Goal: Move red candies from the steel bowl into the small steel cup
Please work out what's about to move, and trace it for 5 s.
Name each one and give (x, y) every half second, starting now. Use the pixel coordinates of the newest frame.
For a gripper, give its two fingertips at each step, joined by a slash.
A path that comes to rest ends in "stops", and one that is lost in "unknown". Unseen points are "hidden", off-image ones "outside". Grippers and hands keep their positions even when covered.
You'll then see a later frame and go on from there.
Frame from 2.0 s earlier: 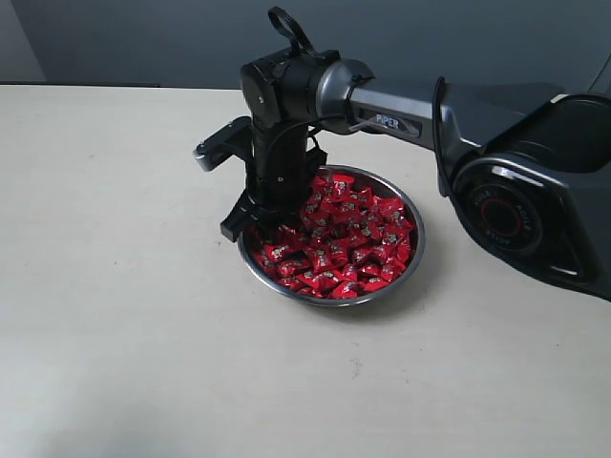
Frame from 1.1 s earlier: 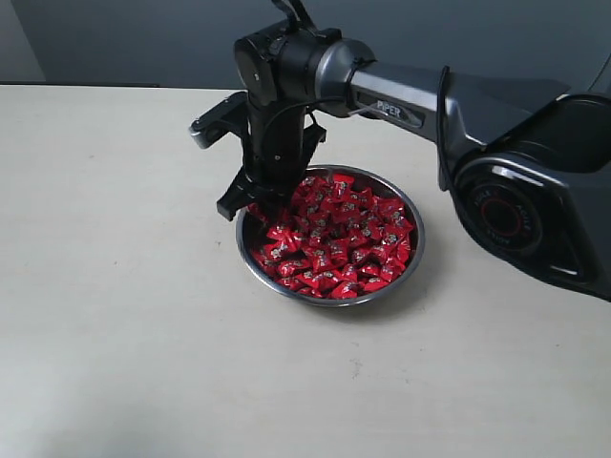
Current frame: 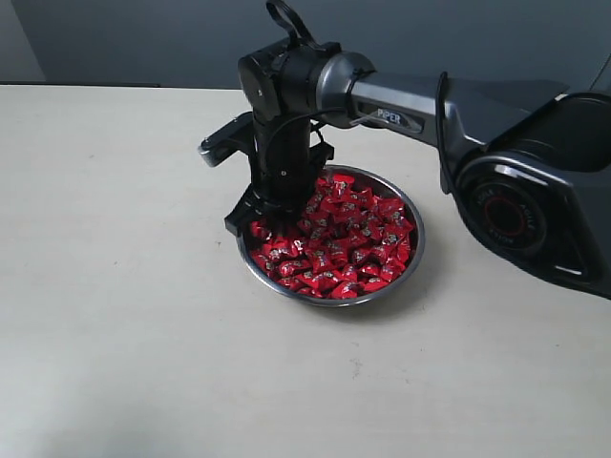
red wrapped candy: (284, 232) (282, 220) (298, 171) (292, 165) (375, 133) (481, 119) (507, 149) (521, 172) (513, 179) stops
robot's right gripper: (271, 238)/(282, 229) (270, 229)/(281, 220) (279, 179)/(294, 173) (253, 187)/(269, 187) (353, 133)/(369, 133) (475, 106)/(492, 106) (519, 153)/(536, 152) (509, 162)/(525, 161) (500, 169)/(526, 168) (488, 158)/(513, 158) (291, 185)/(314, 184)

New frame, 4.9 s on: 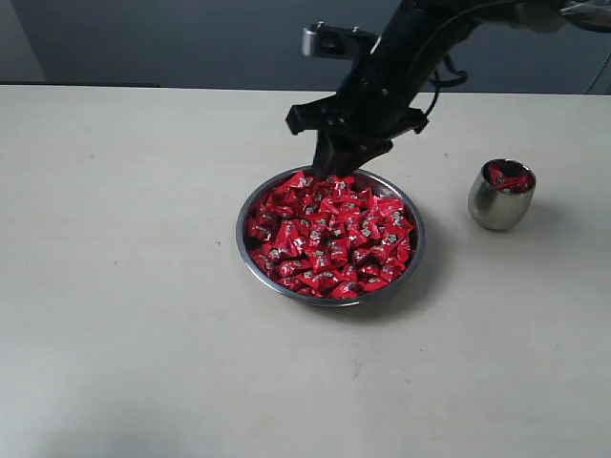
robot's right gripper: (314, 173)/(336, 173) (308, 222)/(331, 221) (281, 228)/(316, 232) (285, 231)/(320, 233) (297, 230)/(332, 234) (286, 233)/(321, 243) (288, 233)/(322, 243) (286, 232)/(320, 242) (291, 249)/(319, 256) (297, 247)/(325, 253) (298, 247)/(326, 252)

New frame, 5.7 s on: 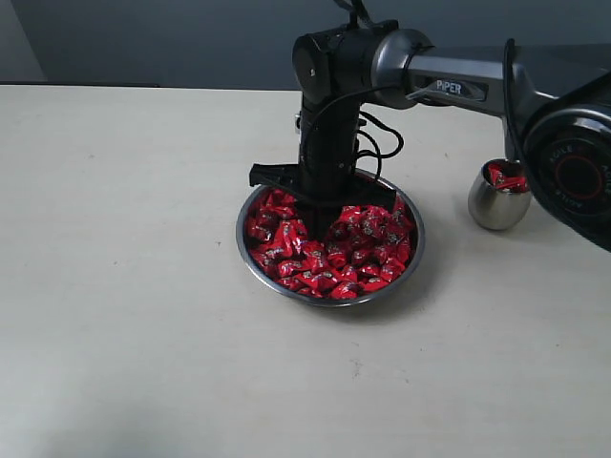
red wrapped candy: hidden hidden (360, 163) (445, 110) (508, 107) (512, 137) (511, 164) (504, 177) stops
robot's right gripper: (309, 243)/(312, 243) (311, 241)/(312, 241) (348, 182)/(350, 182) (446, 114)/(448, 115) (512, 127)/(513, 128) (524, 161)/(526, 161) (515, 172)/(516, 172) (501, 172)/(530, 173) (496, 158)/(525, 161) (421, 123)/(445, 136) (297, 219)/(323, 219)

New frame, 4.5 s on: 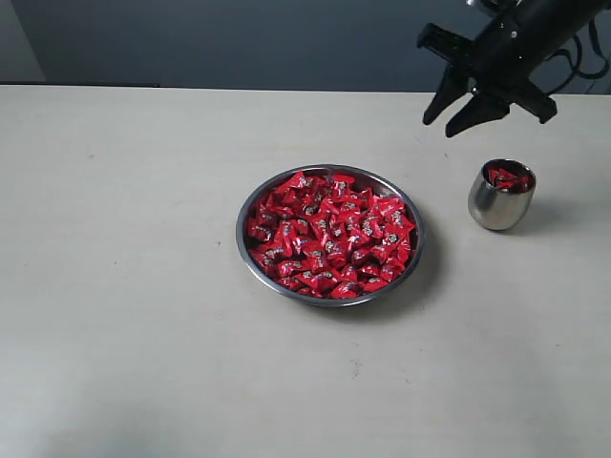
red wrapped candy: (315, 252) (315, 252) (315, 252) (318, 253) (316, 254) (315, 256) (317, 258) (354, 220) (415, 153) (468, 104) (487, 125)
robot's right gripper: (421, 123)/(445, 136) (297, 219)/(323, 219) (294, 254)/(319, 250) (297, 267)/(322, 263) (289, 272)/(323, 266) (291, 279)/(324, 270) (299, 268)/(312, 264) (297, 249)/(310, 246) (338, 172)/(352, 170) (479, 96)/(494, 96) (516, 111)/(530, 112)

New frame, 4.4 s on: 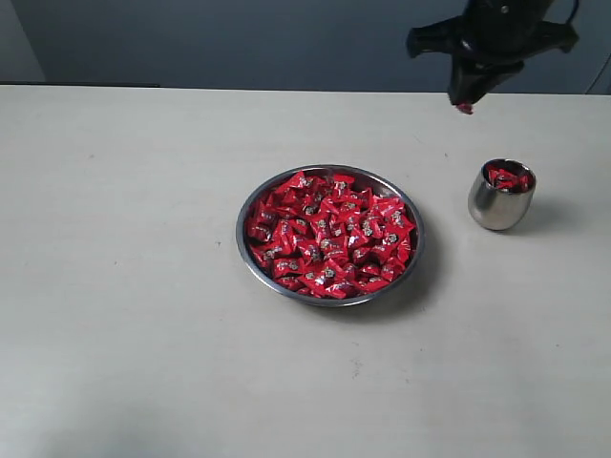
red wrapped candy: (464, 100) (483, 121) (502, 142) (520, 162) (512, 163) stops
robot's right gripper: (451, 101)/(466, 100) (523, 101)/(538, 102) (511, 155)/(526, 156) (509, 163)/(522, 164) (501, 164)/(521, 165) (501, 165)/(529, 167) (507, 141)/(536, 142) (510, 125)/(539, 127) (521, 94)/(521, 94) (531, 55)/(531, 55) (579, 53)/(579, 53)

